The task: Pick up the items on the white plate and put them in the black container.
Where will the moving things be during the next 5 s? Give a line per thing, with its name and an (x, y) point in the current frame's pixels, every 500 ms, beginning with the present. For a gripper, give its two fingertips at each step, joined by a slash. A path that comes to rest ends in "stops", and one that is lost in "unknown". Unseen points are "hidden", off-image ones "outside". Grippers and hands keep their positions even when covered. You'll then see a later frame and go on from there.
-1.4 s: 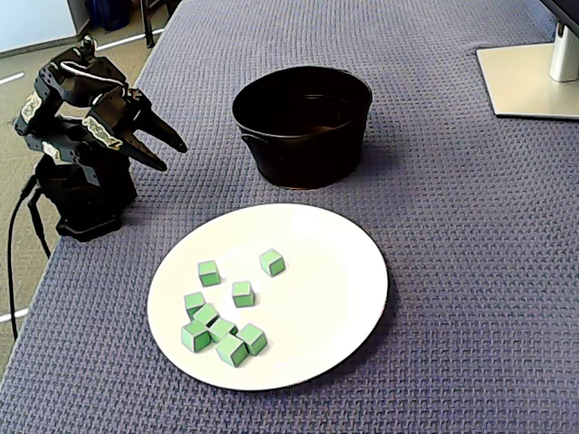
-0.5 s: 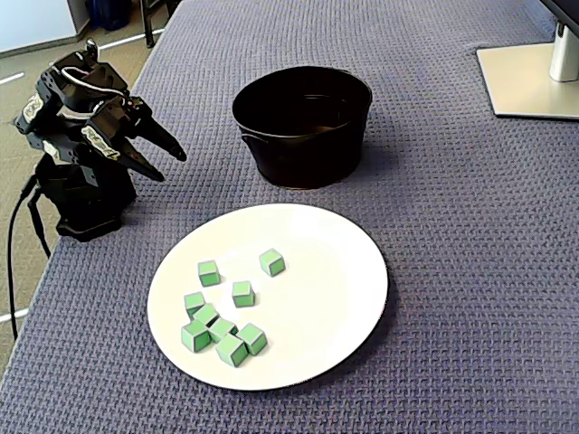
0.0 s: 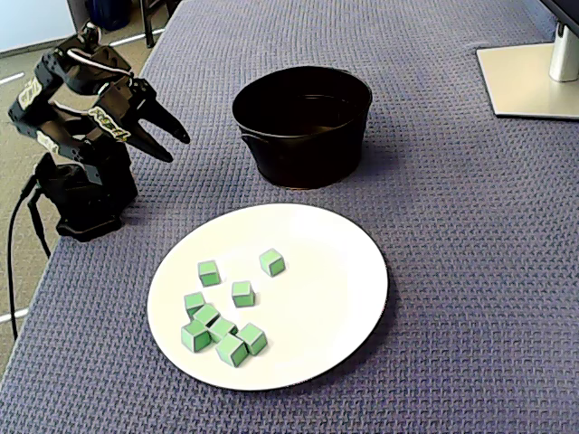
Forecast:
green cube: (209, 273) (209, 273) (209, 273) (209, 275) (210, 273) (210, 252) (211, 231) (211, 214) hidden hidden hidden
black robot gripper: (171, 160)/(188, 141) (168, 202)/(197, 190) (164, 244)/(205, 240) (171, 268)/(217, 264) (182, 273)/(227, 267) (189, 254)/(225, 248) (195, 236)/(224, 229) (200, 220)/(223, 213) (200, 217)/(228, 206) (201, 214)/(232, 200) (224, 223)/(254, 225)

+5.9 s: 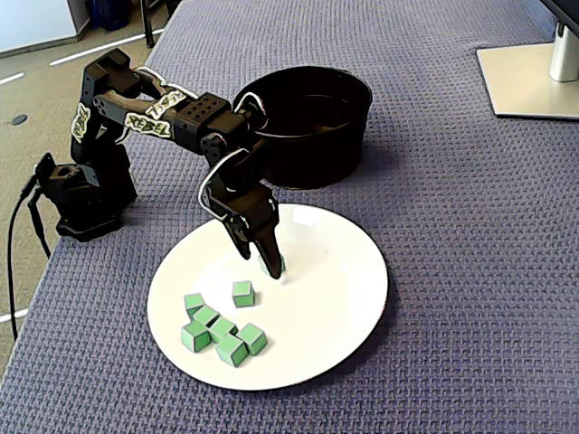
green cube: (272, 262) (269, 259) (277, 221) (279, 136) (280, 91) hidden hidden hidden hidden hidden hidden
black robot gripper: (247, 259)/(277, 278) (256, 252)/(280, 266) (266, 219)/(289, 228) (271, 143)/(289, 131) (275, 103)/(295, 72) (252, 126)/(281, 93) (221, 192)/(254, 184) (227, 247)/(262, 259) (224, 272)/(261, 285) (226, 286)/(259, 299) (230, 284)/(255, 293)

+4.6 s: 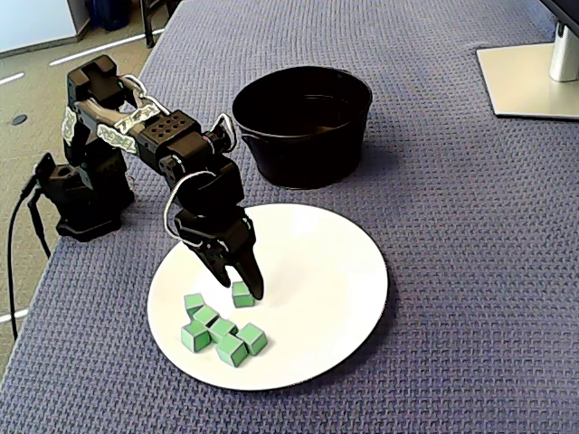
green cube: (243, 294) (236, 294) (233, 294) (233, 294) (233, 293) (249, 211) (276, 76) hidden hidden hidden hidden
black robot gripper: (228, 286)/(259, 298) (230, 284)/(254, 291) (218, 284)/(244, 298) (209, 288)/(234, 306) (217, 289)/(235, 305) (237, 213)/(255, 216) (267, 85)/(287, 70) (264, 118)/(286, 93) (203, 193)/(239, 161) (147, 264)/(197, 230) (156, 302)/(203, 274)

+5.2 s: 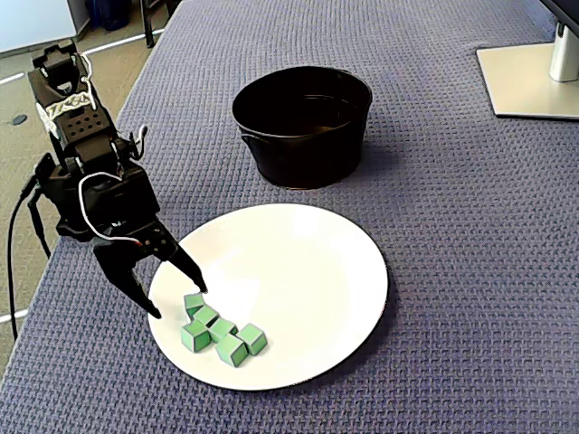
green cube: (195, 306) (195, 306) (193, 304) (206, 259) (270, 87) (282, 116) (281, 139) (277, 136) stops
black robot gripper: (159, 317)/(205, 291) (170, 311)/(212, 287) (177, 308)/(209, 290) (196, 265)/(216, 251) (259, 95)/(276, 75) (271, 113)/(287, 87) (218, 170)/(254, 138) (154, 283)/(193, 279) (166, 311)/(202, 323) (181, 311)/(215, 321) (187, 316)/(216, 323)

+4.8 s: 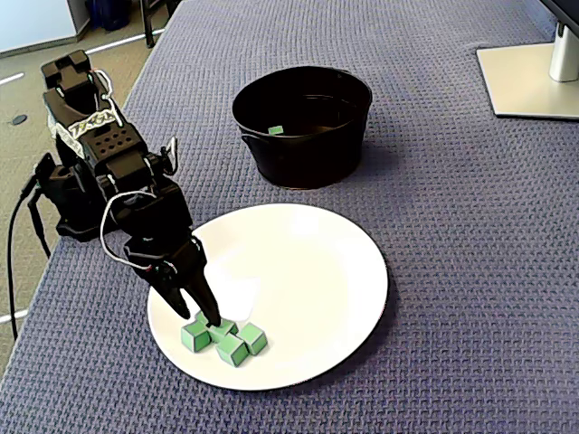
green cube: (207, 319) (205, 317) (194, 305) (194, 305) (194, 305) (180, 299) (243, 87) hidden hidden hidden hidden
black robot gripper: (187, 317)/(217, 325) (186, 314)/(215, 318) (198, 286)/(230, 287) (190, 289)/(226, 290) (177, 301)/(214, 301) (169, 303)/(192, 305) (233, 95)/(255, 80) (247, 100)/(275, 69) (175, 182)/(188, 179) (110, 261)/(107, 292) (118, 291)/(117, 330)

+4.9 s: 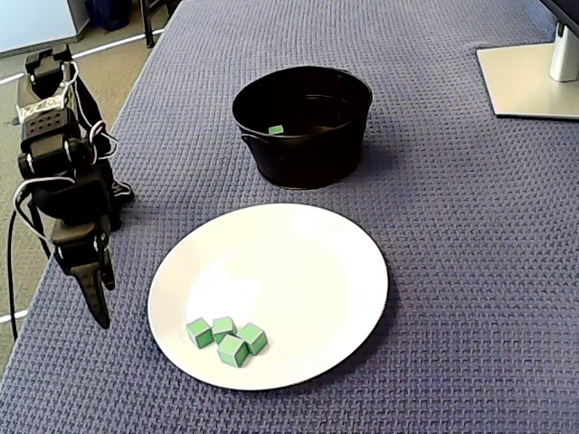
green cube: (200, 332) (200, 332) (200, 332) (198, 328) (210, 283) (276, 111) (308, 99) hidden hidden hidden hidden
black robot gripper: (110, 288)/(106, 327) (149, 301)/(162, 341) (184, 305)/(203, 340) (188, 311)/(204, 339) (203, 277)/(219, 291) (263, 116)/(284, 95) (267, 141)/(300, 102) (200, 247)/(250, 202) (163, 337)/(221, 299) (173, 352)/(232, 308) (188, 352)/(233, 320)

